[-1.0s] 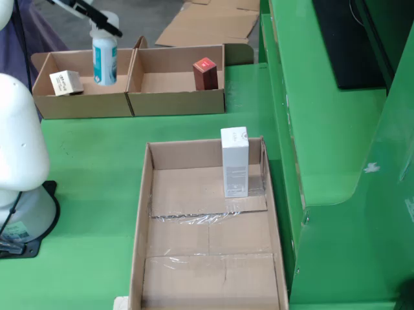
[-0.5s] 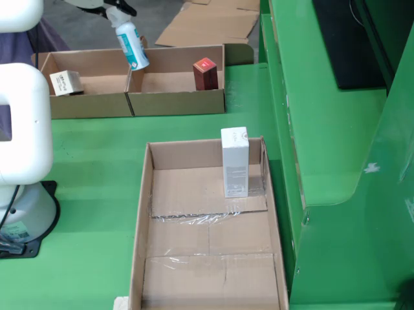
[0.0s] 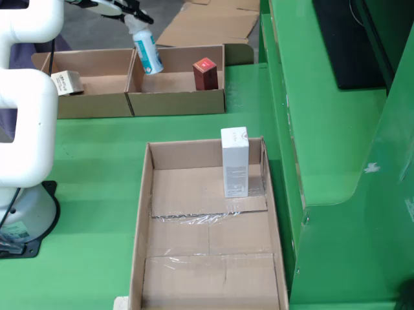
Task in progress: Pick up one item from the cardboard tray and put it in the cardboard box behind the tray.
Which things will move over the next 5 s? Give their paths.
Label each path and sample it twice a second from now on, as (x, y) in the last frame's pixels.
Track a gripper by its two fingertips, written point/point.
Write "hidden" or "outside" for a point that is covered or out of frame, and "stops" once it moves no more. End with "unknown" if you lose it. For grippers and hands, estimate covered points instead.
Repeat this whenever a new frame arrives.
white and teal bottle: (145, 44) (161, 41) (177, 41) (179, 57) (179, 65) (179, 72) (179, 75) (180, 77) (183, 82) stops
robot's right gripper: (139, 27)/(151, 26) (156, 21)/(169, 20) (172, 22)/(184, 23) (175, 38)/(186, 38) (174, 46)/(186, 46) (177, 63)/(187, 65) (178, 66)/(188, 68) (173, 65)/(189, 68) (166, 75)/(190, 79) stops

